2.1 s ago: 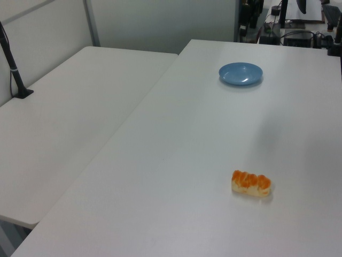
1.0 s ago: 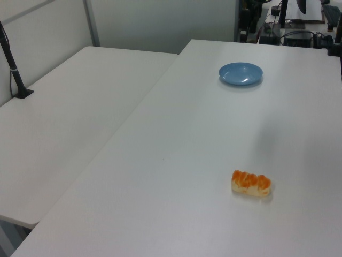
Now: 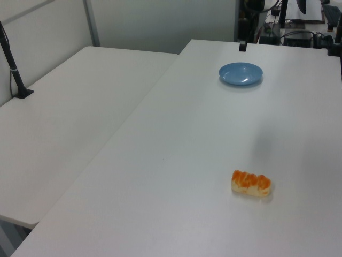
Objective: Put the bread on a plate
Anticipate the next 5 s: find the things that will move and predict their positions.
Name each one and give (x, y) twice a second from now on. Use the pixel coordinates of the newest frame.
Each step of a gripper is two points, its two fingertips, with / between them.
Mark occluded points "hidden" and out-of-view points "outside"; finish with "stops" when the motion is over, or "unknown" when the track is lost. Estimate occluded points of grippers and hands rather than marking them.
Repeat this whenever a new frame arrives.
orange-topped bread loaf: (251, 184) (251, 184) (251, 184) (251, 184) (251, 184) (250, 184) (245, 180) (229, 139) (225, 85) (230, 36) (236, 35)
gripper: (249, 44)/(242, 53) (236, 85)/(232, 97) (251, 129)/(249, 145) (266, 156)/(262, 174) (262, 164)/(257, 184) (260, 176)/(256, 196) (250, 179)/(248, 186) (234, 145)/(232, 148) (221, 79)/(219, 82) (233, 38)/(232, 39) (239, 36)/(237, 37)

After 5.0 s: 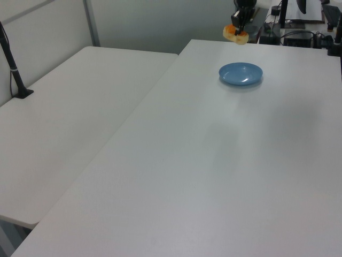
orange-topped bread loaf: (236, 34) (244, 47) (247, 59) (244, 69) (246, 72) stops
gripper: (239, 35)/(237, 36) (247, 47)/(245, 48) (251, 62)/(249, 62) (247, 69)/(245, 69) (252, 62)/(239, 67) (260, 28)/(245, 34) (268, 5)/(254, 11) (260, 17)/(246, 24) (256, 20)/(245, 28) (256, 22)/(247, 31) (253, 22)/(243, 32)

